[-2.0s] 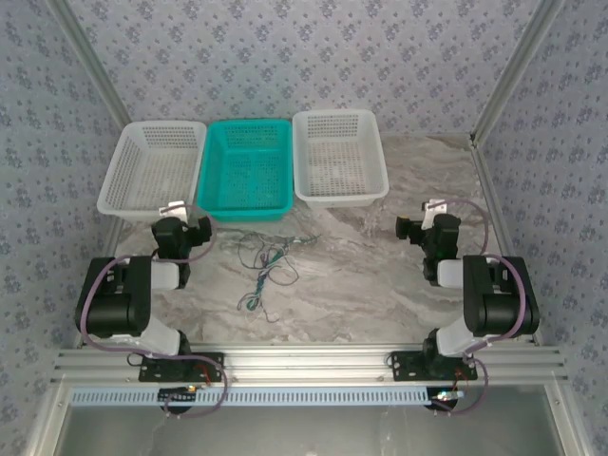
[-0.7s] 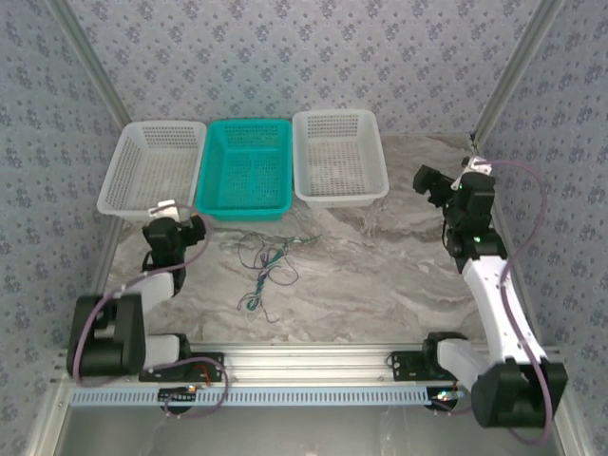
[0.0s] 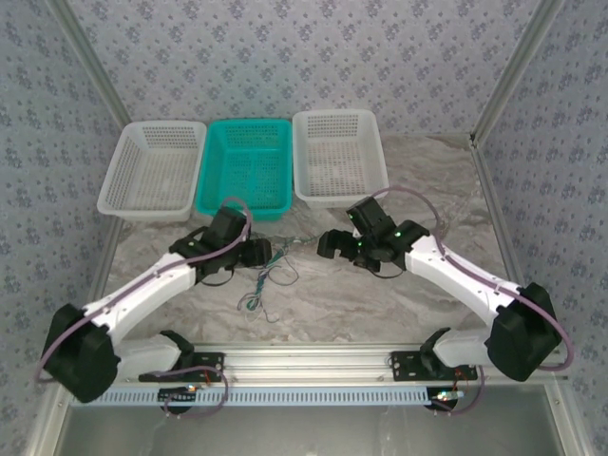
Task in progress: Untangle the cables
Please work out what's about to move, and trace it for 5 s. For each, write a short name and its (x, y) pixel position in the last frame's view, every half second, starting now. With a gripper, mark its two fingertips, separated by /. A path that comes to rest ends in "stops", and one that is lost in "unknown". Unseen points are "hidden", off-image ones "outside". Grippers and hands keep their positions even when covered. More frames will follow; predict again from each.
purple cable: (263, 272) (263, 272) (261, 264) (259, 256) (265, 244) (283, 227) (300, 211) (317, 202) (337, 202) (360, 217) (359, 211)
purple cable: (267, 272) (267, 272) (264, 264) (262, 256) (266, 247) (279, 239) (290, 231) (292, 228) (285, 236) (265, 259) (257, 269)
green cable: (266, 272) (266, 272) (262, 265) (257, 259) (261, 251) (276, 238) (288, 227) (286, 223) (280, 232) (267, 261) (262, 273)
white cable: (263, 276) (263, 276) (259, 269) (255, 262) (259, 253) (275, 242) (288, 232) (286, 226) (277, 233) (258, 260) (251, 271)
robot's left gripper: (246, 253)/(266, 250) (232, 260)/(243, 257) (247, 238)/(247, 238) (267, 222)/(267, 222) (270, 219)/(270, 219) (249, 221)/(270, 228) (254, 231)/(274, 224) (267, 213)/(267, 213) (234, 230)/(234, 230) (229, 241)/(245, 231) (288, 218)/(307, 229)
robot's right gripper: (323, 251)/(354, 261) (318, 245)/(350, 255) (283, 262)/(314, 246) (252, 261)/(265, 241) (263, 234)/(267, 229) (276, 218)/(277, 218) (285, 198)/(286, 198) (293, 191)/(294, 191) (381, 182)/(381, 182) (379, 187)/(380, 187) (362, 177)/(362, 178)

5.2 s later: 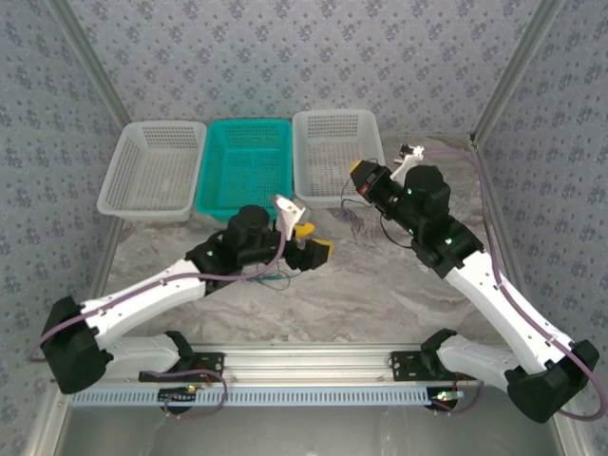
purple cable: (352, 204) (351, 194) (350, 184) (353, 177) (359, 172) (372, 175) (389, 183) (380, 195) (406, 175) (426, 144) (403, 126)
robot's left gripper: (314, 228)/(332, 245) (339, 214)/(358, 233) (338, 195)/(361, 218) (350, 176)/(367, 193) (344, 187)/(344, 187) (302, 199)/(302, 199) (268, 228)/(268, 228) (258, 233)/(258, 233) (248, 235)/(266, 243) (238, 233)/(269, 247) (233, 236)/(265, 249)
robot's right gripper: (353, 166)/(353, 166) (337, 153)/(338, 153) (351, 142)/(352, 143) (350, 135)/(350, 135) (395, 128)/(395, 128) (423, 146)/(423, 146) (460, 140)/(460, 140) (458, 151)/(458, 152) (426, 120)/(426, 121) (444, 53)/(444, 54) outside/(417, 0)

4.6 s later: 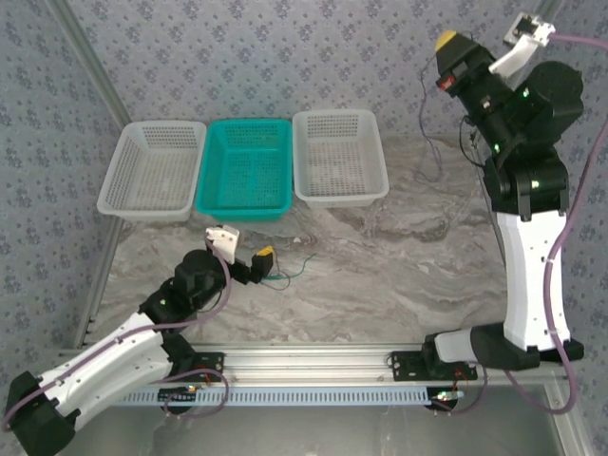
purple cable: (428, 135) (397, 123) (357, 148) (334, 172) (331, 176) stops
purple cable: (257, 269) (257, 269) (257, 269) (257, 269) (257, 269) (257, 269) (257, 268) (250, 262) (262, 264) (274, 259) (279, 235)
green cable: (262, 273) (262, 273) (262, 273) (262, 273) (262, 273) (262, 273) (261, 273) (263, 254) (269, 258) (275, 258) (282, 238)
white cable: (251, 271) (251, 271) (251, 271) (251, 271) (251, 271) (251, 271) (251, 271) (257, 256) (267, 259) (275, 259) (280, 242)
robot's left gripper: (238, 234)/(269, 247) (232, 236)/(264, 249) (229, 238)/(261, 250) (221, 241)/(254, 248) (229, 246)/(256, 246) (254, 247)/(270, 252) (266, 245)/(268, 246) (265, 232)/(265, 232) (271, 217)/(271, 217) (270, 216)/(272, 217) (229, 229)/(247, 230)
robot's right gripper: (446, 36)/(446, 36) (409, 2)/(409, 3) (355, 84)/(355, 84) (333, 128)/(348, 138) (350, 140)/(372, 137) (354, 167)/(378, 160) (356, 165)/(381, 159) (351, 166)/(374, 161) (279, 239)/(293, 221) (271, 229)/(271, 228) (278, 201)/(278, 200)

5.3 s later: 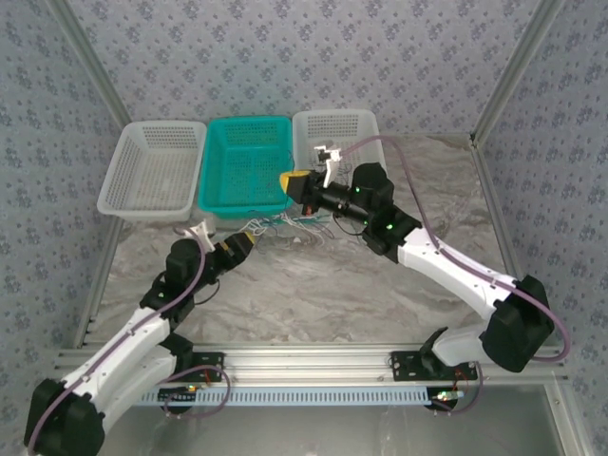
purple cable: (285, 215) (280, 215) (276, 216) (271, 217) (270, 200) (279, 191) (310, 191) (341, 194) (353, 199) (334, 233) (319, 238)
green cable: (289, 220) (285, 230) (281, 239) (277, 249) (272, 214) (266, 208) (273, 218) (284, 226) (290, 231) (313, 274) (303, 282)
white cable: (285, 226) (281, 227) (277, 229) (274, 230) (266, 203) (265, 196) (279, 205) (295, 215) (303, 223) (322, 268) (312, 273)
robot's left gripper: (241, 244)/(251, 236) (256, 210)/(259, 205) (257, 215)/(266, 205) (253, 221)/(264, 221) (293, 239)/(309, 242) (283, 222)/(283, 222) (259, 232)/(260, 232) (262, 236)/(263, 236) (268, 242)/(268, 242) (261, 262)/(274, 267) (279, 253)/(293, 261)
robot's right gripper: (282, 178)/(282, 178) (275, 180)/(276, 180) (268, 177)/(269, 177) (270, 174)/(271, 174) (271, 174)/(271, 174) (285, 166)/(285, 165) (367, 151)/(368, 151) (427, 158)/(428, 158) (431, 157)/(432, 157) (331, 192)/(331, 192) (321, 189)/(322, 189)

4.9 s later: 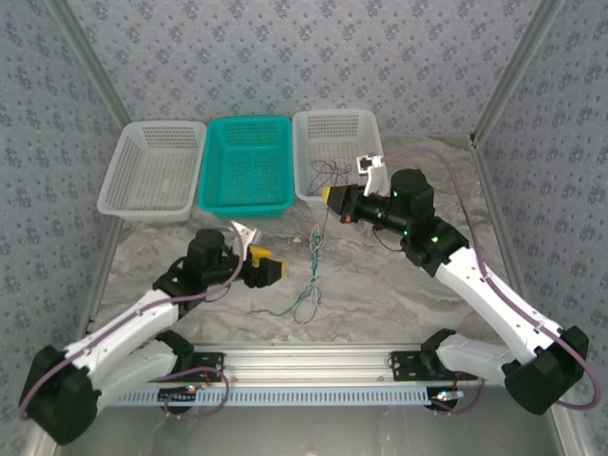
purple cable: (320, 238) (316, 235) (316, 235) (328, 231) (368, 219) (353, 219) (339, 219) (329, 217) (336, 212) (335, 196) (334, 180)
green cable: (303, 282) (301, 283) (301, 283) (300, 272) (298, 233) (318, 246) (330, 258) (315, 262) (334, 253) (330, 237) (326, 222)
white cable: (312, 274) (312, 273) (312, 273) (310, 263) (309, 231) (328, 244) (337, 255) (317, 260) (335, 250) (331, 233) (327, 217)
robot's left gripper: (271, 255)/(285, 264) (290, 232)/(302, 226) (296, 234)/(305, 227) (300, 235)/(300, 235) (266, 240)/(266, 240) (256, 244)/(259, 243) (278, 236)/(294, 241) (314, 234)/(327, 242) (327, 256)/(338, 262) (323, 254)/(343, 278) (312, 215)/(340, 230)
robot's right gripper: (324, 191)/(324, 191) (318, 183)/(319, 183) (319, 181)/(320, 181) (340, 175)/(341, 175) (431, 193)/(431, 194) (415, 177)/(415, 178) (335, 177)/(335, 177) (327, 176)/(328, 176) (328, 172)/(329, 172) (339, 150)/(340, 150) (335, 150)/(335, 150)

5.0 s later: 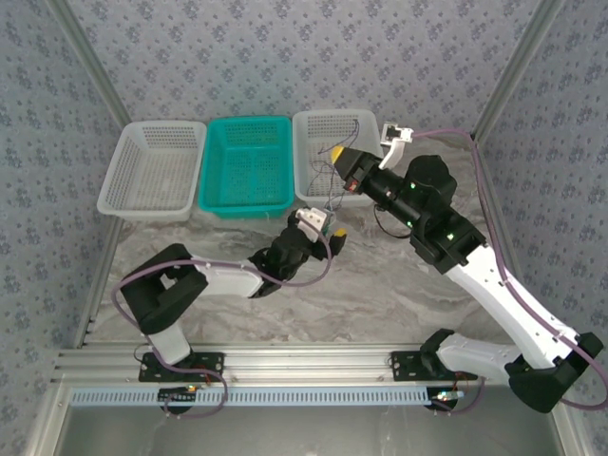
purple cable: (334, 180) (344, 182) (375, 190) (361, 201) (337, 216) (323, 240) (322, 248) (325, 250) (327, 252) (325, 260) (319, 254)
green cable: (326, 222) (321, 223) (318, 229) (298, 232) (279, 235) (281, 244) (288, 248) (291, 243) (292, 237) (294, 233) (285, 243)
white cable: (327, 217) (324, 211) (328, 214) (311, 218) (292, 223) (292, 234) (299, 237) (301, 235) (302, 233) (302, 231) (295, 237)
robot's left gripper: (312, 214)/(341, 229) (326, 223)/(332, 226) (321, 228)/(324, 229) (299, 229)/(301, 230) (272, 246)/(274, 246) (274, 253)/(276, 254) (290, 251)/(291, 253) (289, 243)/(290, 244) (248, 242)/(262, 244) (249, 202)/(256, 193) (268, 199)/(271, 191)
robot's right gripper: (335, 150)/(335, 150) (361, 143)/(362, 143) (432, 153)/(432, 154) (445, 172)/(445, 173) (390, 215)/(391, 215) (372, 195)/(392, 201) (307, 235)/(322, 227) (303, 227)/(304, 227) (321, 201)/(322, 201) (312, 219)/(313, 218) (300, 230)/(301, 228)

